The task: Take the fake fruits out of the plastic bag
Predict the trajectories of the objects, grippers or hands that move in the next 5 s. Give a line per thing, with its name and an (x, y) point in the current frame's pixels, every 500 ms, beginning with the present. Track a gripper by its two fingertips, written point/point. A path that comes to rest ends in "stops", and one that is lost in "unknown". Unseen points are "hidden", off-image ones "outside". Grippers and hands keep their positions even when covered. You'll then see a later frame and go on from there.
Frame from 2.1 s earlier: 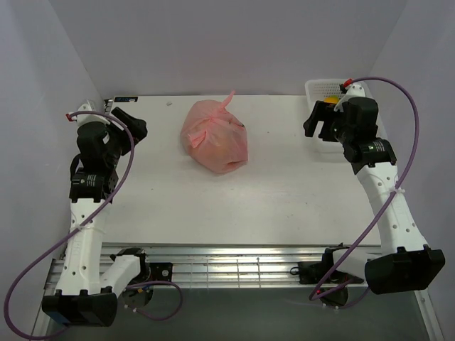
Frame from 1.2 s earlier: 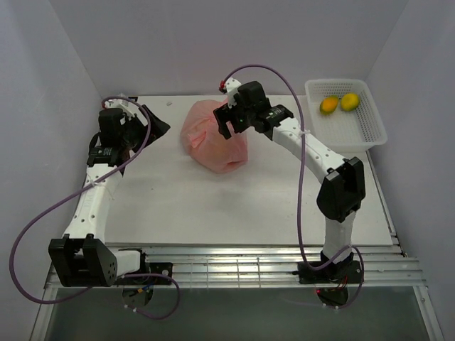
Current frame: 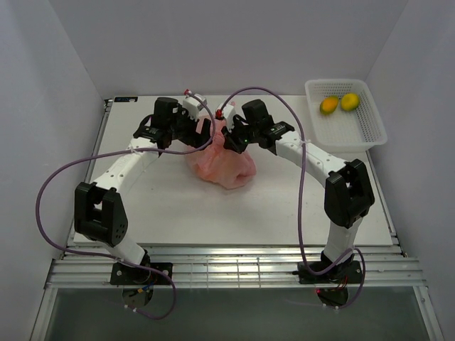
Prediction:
pink plastic bag: (220, 153) (222, 154) (222, 155) (224, 155) (223, 159) (227, 163) (220, 162) (214, 164) (213, 164) (216, 168) (217, 170)
round orange fruit: hidden hidden hidden (216, 171) (220, 175) (230, 183) (223, 182) (217, 184) (216, 186) (216, 190) (215, 192)
robot's left gripper: (195, 131)/(212, 141) (202, 134)/(216, 146) (210, 138)/(210, 138) (184, 134)/(184, 134) (191, 136)/(191, 136) (195, 136)/(195, 136) (183, 139)/(183, 139) (189, 142)/(189, 142) (185, 146)/(185, 146) (189, 147)/(213, 146) (176, 137)/(199, 144)
robot's right gripper: (224, 146)/(224, 146) (226, 146)/(226, 146) (226, 146)/(226, 146) (260, 159)/(260, 159) (257, 163)/(258, 163) (274, 153)/(274, 153) (279, 154)/(279, 154) (225, 158)/(238, 138) (226, 140)/(226, 140) (239, 143)/(240, 143) (241, 147)/(241, 147)

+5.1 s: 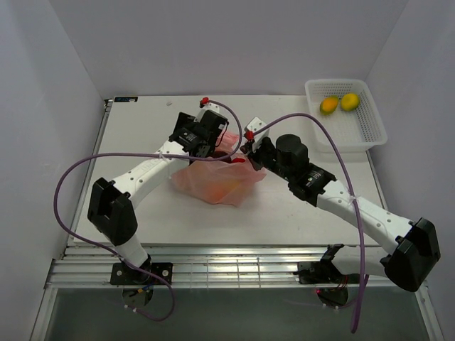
pink plastic bag: (217, 170) (223, 169) (231, 139) (232, 115) (228, 150) (235, 162) (240, 166) (238, 165) (238, 164) (237, 165) (238, 170)
round orange fruit: (215, 192) (213, 195) (225, 166) (233, 137) (229, 167) (234, 182) (238, 183) (237, 182) (237, 182) (240, 182) (241, 180)
robot's left gripper: (176, 135)/(198, 142) (181, 110)/(203, 116) (199, 83)/(199, 83) (186, 95)/(186, 95) (205, 172)/(205, 172) (215, 172)/(232, 176) (231, 119)/(259, 128) (243, 144)/(262, 159) (229, 151)/(246, 168) (231, 148)/(231, 148) (235, 149)/(235, 149)
robot's right gripper: (241, 147)/(241, 147) (251, 145)/(251, 144) (266, 116)/(266, 115) (259, 97)/(259, 96) (267, 167)/(267, 167) (282, 167)/(283, 167) (288, 149)/(293, 147) (287, 143)/(310, 138) (285, 148)/(307, 142) (279, 155)/(299, 145) (249, 191)/(262, 175)

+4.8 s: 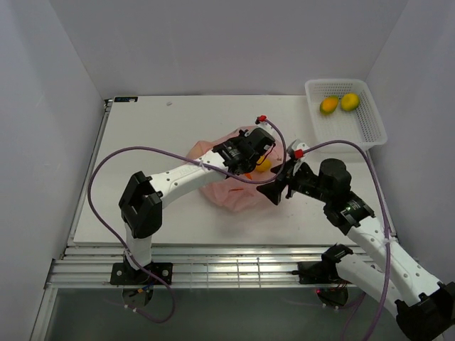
pink plastic bag: (237, 169) (239, 172) (246, 176) (246, 177) (247, 177) (247, 178) (245, 177) (244, 175) stops
round orange fruit: (242, 181) (240, 179) (244, 178) (246, 179) (247, 179) (248, 180) (256, 181) (279, 165) (315, 126) (331, 122) (339, 132)
yellow mango: (260, 164) (255, 165) (254, 168) (253, 168) (252, 169) (253, 169) (255, 169) (256, 169) stops
robot's left gripper: (234, 149)/(234, 149) (231, 151)/(231, 151) (238, 155)/(238, 155) (238, 159)/(238, 159) (240, 159)/(240, 159) (240, 160)/(240, 160) (238, 161)/(238, 161) (237, 157)/(237, 157) (234, 153)/(234, 153) (237, 154)/(237, 154) (238, 154)/(238, 154)
robot's right gripper: (257, 186)/(270, 169) (240, 187)/(255, 173) (240, 189)/(259, 179) (237, 189)/(254, 179) (233, 187)/(251, 177) (236, 190)/(254, 181) (240, 182)/(257, 173) (261, 160)/(282, 152) (304, 121)/(325, 120) (334, 111)/(354, 116) (327, 107)/(349, 110)

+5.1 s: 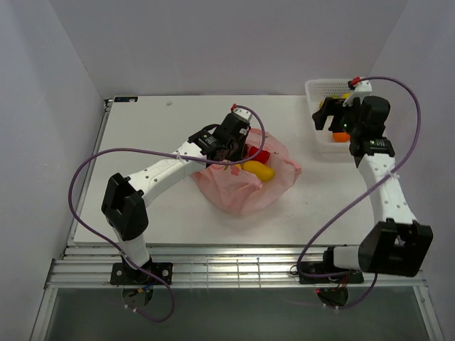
yellow mango: (258, 170) (257, 170) (255, 170) (252, 170) (249, 170) hidden (255, 166) (255, 166) hidden hidden (273, 178)
red apple: (259, 157) (253, 156) (249, 155) hidden hidden hidden (252, 153) stops
robot's left gripper: (238, 154)/(238, 154) (237, 155)/(237, 155) (238, 154)/(238, 154) (237, 154)/(237, 154) (236, 154)/(236, 154) (237, 158)/(237, 158) (241, 158)/(241, 158) (244, 159)/(244, 159) stops
robot's right gripper: (313, 115)/(335, 114) (254, 178)/(266, 163) (244, 189)/(258, 175) (235, 189)/(251, 174) (232, 181)/(251, 170) (239, 174)/(258, 164) (249, 178)/(267, 166) (245, 174)/(262, 160) (245, 170)/(260, 156) (242, 168)/(256, 154) (248, 166)/(250, 164)

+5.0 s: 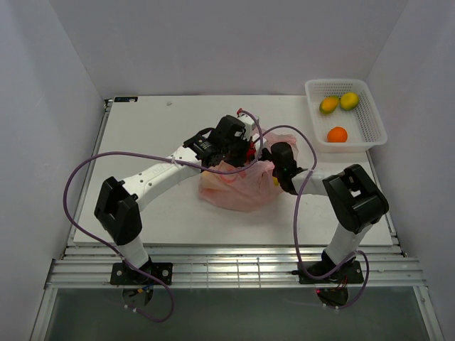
pink plastic bag: (247, 171) (247, 172) (247, 173) (248, 177) (248, 183) (248, 189) (248, 188) (250, 185) stops
yellow mango: (273, 178) (271, 178) (268, 179) (261, 186) (259, 193) (258, 197) (259, 192) (260, 172) (273, 151) hidden hidden
red apple: (250, 153) (253, 157) (256, 161) (262, 162) hidden hidden hidden (265, 168) stops
dark purple fruit: hidden hidden (240, 160) (244, 160) hidden hidden hidden (245, 170) stops
yellow ridged fruit: hidden hidden (237, 173) (237, 175) (240, 183) (243, 190) (243, 189) (240, 188) stops
robot's left gripper: (246, 160)/(246, 160) (241, 163)/(241, 163) (238, 164)/(238, 164) (237, 161)/(237, 161) (239, 175)/(239, 175) (241, 182)/(241, 182) (243, 182)/(243, 182) (239, 173)/(239, 173) (237, 168)/(237, 168) (240, 170)/(240, 170) (240, 171)/(240, 171)
robot's right gripper: (248, 166)/(250, 164) (257, 164)/(257, 164) (261, 164)/(264, 162) (228, 214)/(233, 205) (239, 202)/(258, 190) (254, 205)/(276, 198) (256, 202)/(271, 197) (249, 188)/(264, 180) (274, 153)/(291, 147) (338, 99)/(356, 103) (308, 120)/(331, 120)

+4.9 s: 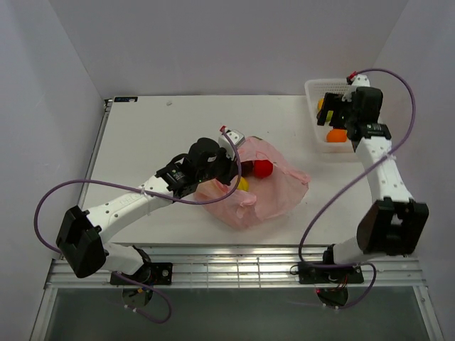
robot's right gripper: (318, 115)/(341, 117) (257, 193)/(268, 179) (242, 208)/(258, 197) (245, 203)/(258, 189) (256, 194)/(277, 191) (261, 195)/(275, 179) (260, 236)/(269, 219) (265, 193)/(286, 184) (249, 181)/(270, 174) (235, 193)/(253, 184) (234, 203)/(251, 193)

